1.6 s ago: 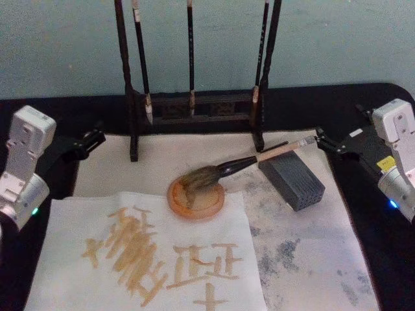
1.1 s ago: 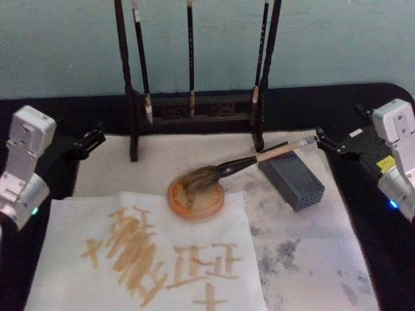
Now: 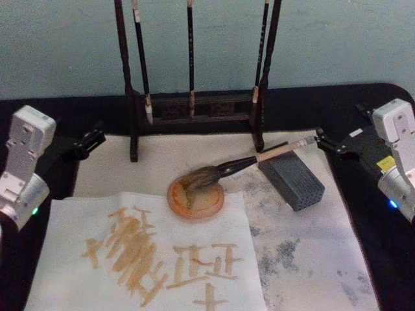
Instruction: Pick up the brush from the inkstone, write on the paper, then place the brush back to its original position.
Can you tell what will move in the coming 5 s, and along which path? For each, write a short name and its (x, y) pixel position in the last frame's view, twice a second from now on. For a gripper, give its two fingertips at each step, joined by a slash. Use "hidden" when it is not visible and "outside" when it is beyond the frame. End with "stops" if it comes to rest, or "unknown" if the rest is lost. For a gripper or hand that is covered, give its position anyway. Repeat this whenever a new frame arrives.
robot's right gripper: (319, 132)/(357, 111) (319, 132)/(357, 111) (319, 135)/(356, 115) (317, 145)/(353, 130) (320, 150)/(344, 149) (328, 144)/(342, 155) (329, 139)/(337, 155) (324, 139)/(331, 155) (317, 136)/(324, 153) (310, 136)/(316, 153) (307, 137)/(312, 155)

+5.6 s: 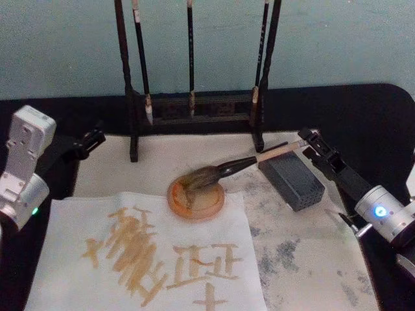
large calligraphy brush with wooden handle: (244, 163) (244, 163) (244, 163) (244, 163) (244, 163) (245, 162) (251, 150) (244, 143) (224, 162) (201, 186) (188, 204)
robot's right gripper: (304, 135)/(308, 153) (304, 135)/(309, 153) (305, 139)/(308, 149) (307, 143)/(308, 147) (307, 143)/(308, 147) (307, 143)/(308, 146) (317, 128)/(317, 131) (317, 114)/(317, 117) (280, 114)/(282, 114) (236, 136)/(239, 133) (223, 156)/(227, 153)

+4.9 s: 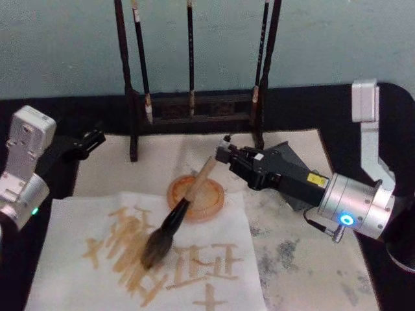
large calligraphy brush with wooden handle: (184, 205) (208, 200) (218, 194) (198, 195) (185, 201) (206, 200) (222, 193) (204, 200) (194, 214) (202, 216) (215, 184)
robot's right gripper: (222, 154)/(225, 151) (247, 155)/(251, 152) (276, 148)/(279, 146) (250, 140)/(253, 138) (227, 156)/(230, 155) (254, 157)/(257, 156) (285, 148)/(288, 147) (266, 142)/(268, 140) (235, 171)/(238, 169) (256, 169)/(259, 167) (279, 147)/(281, 146)

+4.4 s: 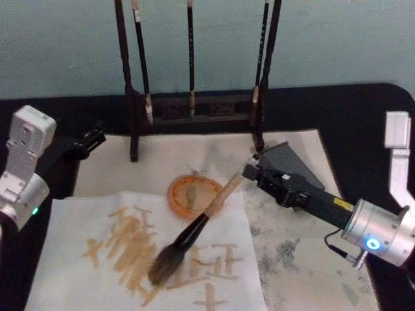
large calligraphy brush with wooden handle: (200, 222) (212, 190) (225, 158) (235, 148) (240, 148) (240, 150) (238, 151) (239, 152) (244, 154) (249, 157) (250, 160)
robot's right gripper: (251, 171)/(253, 169) (277, 152)/(279, 151) (292, 117)/(293, 117) (301, 110)/(303, 112) (304, 116)/(305, 118) (305, 120)/(306, 122) (301, 118)/(303, 120) (304, 118)/(305, 120) (307, 124)/(308, 126) (311, 130)/(312, 132) (311, 135)/(312, 137)

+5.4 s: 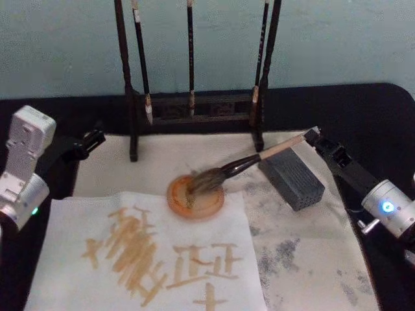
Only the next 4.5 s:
robot's right gripper: (311, 138)/(311, 141) (311, 140)/(312, 143) (312, 142)/(312, 145) (312, 142)/(313, 145) (309, 136)/(313, 146) (307, 139)/(320, 155) (312, 141)/(330, 153) (308, 151)/(334, 155) (296, 159)/(325, 155) (265, 174)/(296, 158)

